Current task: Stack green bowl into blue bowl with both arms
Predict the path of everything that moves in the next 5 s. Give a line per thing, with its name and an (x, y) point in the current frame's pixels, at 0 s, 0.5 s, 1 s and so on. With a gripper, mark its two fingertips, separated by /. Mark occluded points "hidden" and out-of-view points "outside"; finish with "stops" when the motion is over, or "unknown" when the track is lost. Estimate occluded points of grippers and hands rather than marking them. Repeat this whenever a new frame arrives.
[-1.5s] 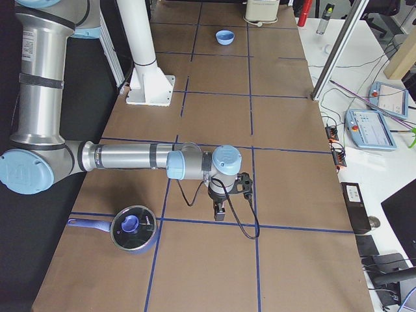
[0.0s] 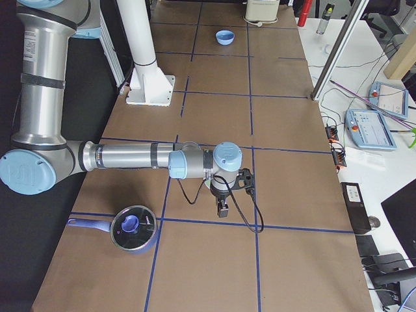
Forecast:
blue bowl: (225, 37) (225, 37) (225, 37) (225, 37) (228, 38) (235, 40) (235, 58) (232, 74) (227, 82) (224, 88) (224, 88)
robot's left gripper: outside/(234, 2) (230, 14)/(230, 19) (226, 26)/(226, 32) (225, 31)/(225, 37) (226, 35)/(226, 38) (231, 38)/(231, 38) (235, 52)/(235, 53) (226, 77)/(226, 77) (222, 82)/(222, 83) (222, 78)/(223, 82) (231, 46)/(230, 53)
robot's right gripper: (216, 192)/(220, 213) (217, 191)/(220, 212) (217, 190)/(221, 211) (217, 190)/(221, 211) (217, 190)/(221, 211) (217, 190)/(221, 211) (217, 190)/(221, 211) (218, 190)/(221, 211) (218, 189)/(221, 210) (219, 188)/(222, 209) (223, 184)/(227, 205)

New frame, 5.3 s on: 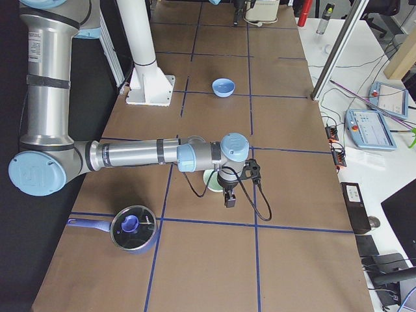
green bowl: (216, 180) (216, 180) (216, 179) (217, 176) (219, 173) (220, 163) (222, 134) (224, 104) (225, 82) (224, 86) (224, 86)
robot's left gripper: (238, 22)/(235, 29) outside/(228, 4) outside/(223, 2) stops
robot's right gripper: (223, 183)/(227, 204) (223, 182)/(227, 203) (226, 179)/(227, 198) (221, 180)/(222, 199) (218, 188)/(219, 194) (226, 171)/(226, 172) (236, 121)/(236, 121) (224, 89)/(224, 89) (220, 88)/(219, 89) (221, 92)/(220, 93) (223, 88)/(218, 95)

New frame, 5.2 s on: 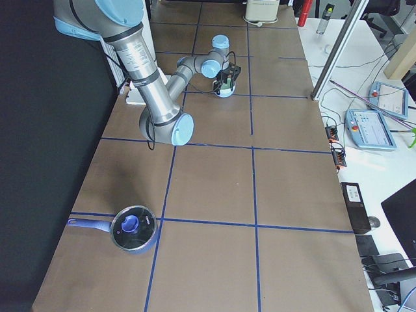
robot's right gripper: (225, 85)/(219, 95) (233, 91)/(229, 101) (246, 131)/(248, 146) (232, 177)/(237, 197) (212, 200)/(216, 221) (211, 202)/(215, 224) (211, 202)/(215, 224) (210, 202)/(213, 224) (211, 201)/(214, 223) (213, 199)/(217, 220) (214, 198)/(218, 219)

